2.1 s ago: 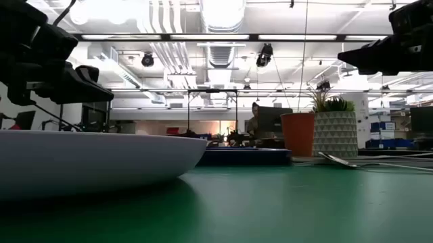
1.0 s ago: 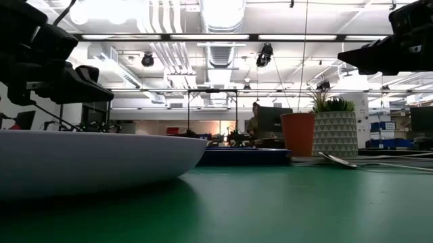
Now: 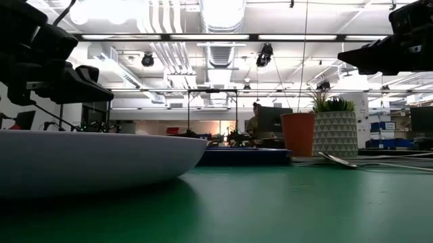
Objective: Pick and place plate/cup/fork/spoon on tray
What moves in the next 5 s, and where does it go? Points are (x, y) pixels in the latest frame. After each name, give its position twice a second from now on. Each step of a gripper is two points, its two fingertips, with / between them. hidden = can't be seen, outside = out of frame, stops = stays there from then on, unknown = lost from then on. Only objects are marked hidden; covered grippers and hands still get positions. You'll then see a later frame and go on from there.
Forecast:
robot's left gripper: (110, 102)/(110, 102) (113, 95)/(113, 95) (119, 28)/(119, 28) (122, 28)/(122, 28) (150, 22)/(150, 22) (129, 73)/(129, 73) (76, 102)/(76, 102) (53, 111)/(53, 111) (59, 113)/(59, 113) (43, 122)/(43, 122) (25, 122)/(25, 122)
robot's right gripper: (340, 68)/(339, 68) (340, 67)/(339, 67) (337, 51)/(336, 53) (336, 31)/(335, 33) (339, 11)/(338, 12) outside outside outside outside stops

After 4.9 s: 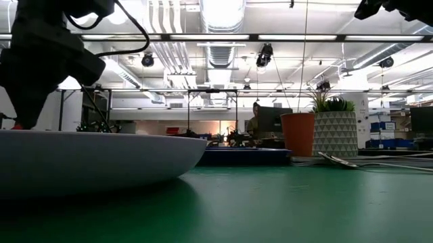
lavender plate: (78, 163) (78, 163) (78, 163) (78, 163) (78, 162) (85, 138) (113, 43) (168, 29) (178, 69) (169, 105) (161, 125)
robot's left gripper: (26, 124)/(26, 123) (33, 125)/(36, 123) (42, 139)/(49, 133) (37, 156)/(43, 156) (40, 152)/(40, 152) (52, 126)/(52, 126) (89, 86)/(89, 86) (125, 64)/(125, 64) (133, 85)/(133, 85) (125, 105)/(125, 105) (121, 127)/(121, 127)

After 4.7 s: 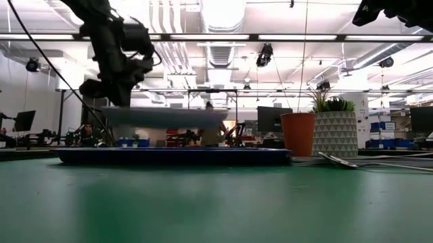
lavender plate: (164, 117) (159, 130) (153, 142) (154, 142) (153, 142) (153, 145) (152, 146) (152, 146) (152, 146) (152, 146) (148, 146)
robot's left gripper: (124, 114)/(124, 114) (119, 133)/(119, 133) (117, 137)/(117, 137) (118, 138)/(118, 138) (117, 138)/(117, 138) (113, 140)/(116, 140) (132, 123)/(136, 122) (156, 119)/(156, 119) (160, 144)/(160, 144) (156, 151)/(156, 151) (147, 154)/(147, 154)

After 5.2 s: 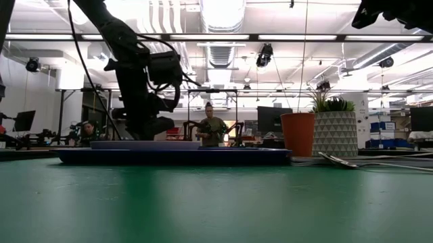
robot's left gripper: (146, 154)/(146, 154) (157, 125)/(157, 125) (193, 77)/(193, 77) (207, 53)/(207, 53) (184, 32)/(184, 32) (159, 22)/(159, 22) (156, 24)/(156, 24) (158, 32)/(158, 32) (157, 25)/(157, 25) (157, 29)/(157, 29) (157, 29)/(157, 29)
robot's right gripper: outside outside outside (317, 30)/(317, 30) (313, 77)/(313, 78) (313, 88)/(313, 89) (315, 80)/(315, 81) (289, 69)/(290, 69) (296, 87)/(297, 88) (292, 108)/(293, 108) (289, 110)/(292, 111)

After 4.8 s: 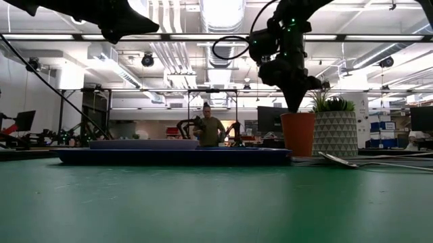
robot's right gripper: (292, 111)/(293, 111) (286, 110)/(292, 112) (281, 110)/(288, 113) (284, 114)/(291, 116) (281, 115)/(288, 117) (283, 123)/(290, 124) (285, 123)/(288, 124) (286, 124)/(287, 124) (287, 122)/(288, 122) (284, 113)/(285, 113) (280, 113)/(285, 114)

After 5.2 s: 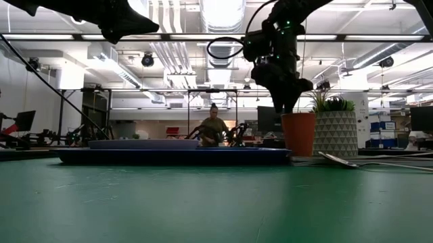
orange cup: (299, 134) (299, 134) (299, 134) (299, 134) (297, 134) (295, 133) (290, 123) (282, 113) (275, 103) (273, 102) (265, 101)
robot's right gripper: (279, 113)/(287, 115) (281, 121)/(288, 122) (282, 125)/(288, 126) (285, 128)/(286, 129) (286, 128)/(286, 128) (288, 127)/(288, 127) (280, 115)/(280, 115) (273, 104)/(273, 104) (267, 94)/(267, 94) (264, 93)/(264, 93) (256, 92)/(256, 92)

